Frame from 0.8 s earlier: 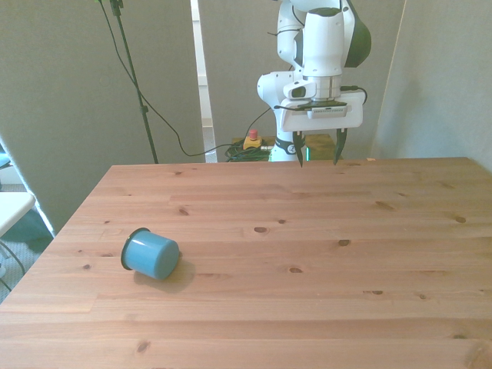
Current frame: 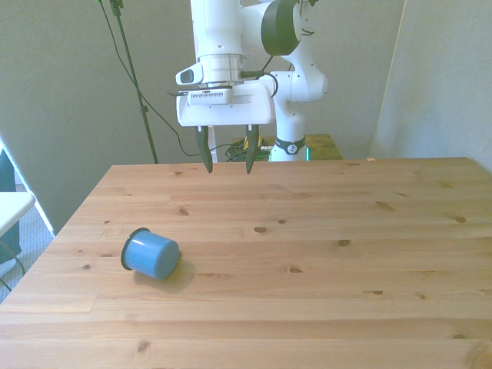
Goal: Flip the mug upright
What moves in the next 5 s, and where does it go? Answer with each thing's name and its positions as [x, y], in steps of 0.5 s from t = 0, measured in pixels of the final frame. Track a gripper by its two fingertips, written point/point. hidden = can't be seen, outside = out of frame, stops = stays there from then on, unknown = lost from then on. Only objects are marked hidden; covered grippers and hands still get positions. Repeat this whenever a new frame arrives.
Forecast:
blue enamel mug: [151, 254] [151, 254] [151, 254] [151, 254] [151, 254] [153, 255] [156, 255] [163, 257] [171, 259] [170, 257] [157, 241]
gripper: [214, 167]/[249, 168] [149, 185]/[178, 186] [114, 205]/[138, 208] [124, 231]/[148, 230] [142, 250]/[165, 244] [148, 250]/[170, 239] [159, 254]/[182, 242] [165, 255]/[185, 243] [168, 251]/[181, 244] [171, 239]/[173, 238] [152, 227]/[152, 227]

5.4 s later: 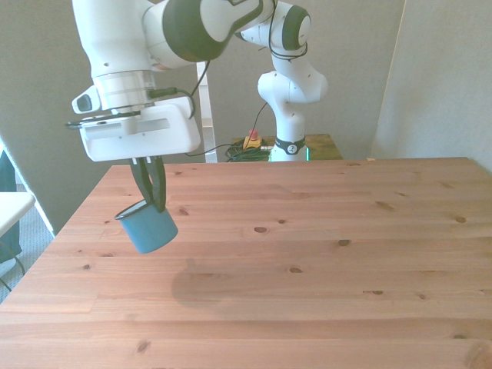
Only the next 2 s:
blue enamel mug: [148, 226] [198, 226] [229, 222] [231, 213] [232, 208]
gripper: [154, 207]/[154, 207] [210, 219]/[210, 219] [248, 204]/[248, 204] [250, 196]/[250, 196] [242, 197]/[247, 198]

